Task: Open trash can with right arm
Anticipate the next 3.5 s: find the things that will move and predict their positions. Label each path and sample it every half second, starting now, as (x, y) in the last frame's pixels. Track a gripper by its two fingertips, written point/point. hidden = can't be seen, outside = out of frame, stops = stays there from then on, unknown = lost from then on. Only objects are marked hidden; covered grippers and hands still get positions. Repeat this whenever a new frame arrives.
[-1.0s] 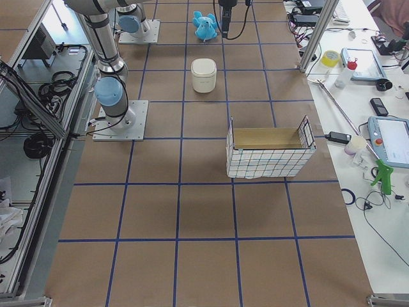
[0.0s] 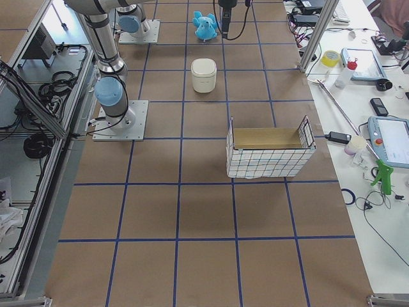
cream trash can lid: (204, 66) (204, 66) (204, 66) (204, 66) (204, 66) (203, 61) (203, 55) (203, 55)
black gripper: (225, 38)/(225, 36) (217, 39)/(217, 38) (213, 49)/(213, 48) (209, 60)/(209, 58) (204, 70)/(204, 69) (210, 60)/(210, 58) (217, 46)/(217, 44) (221, 36)/(221, 34)

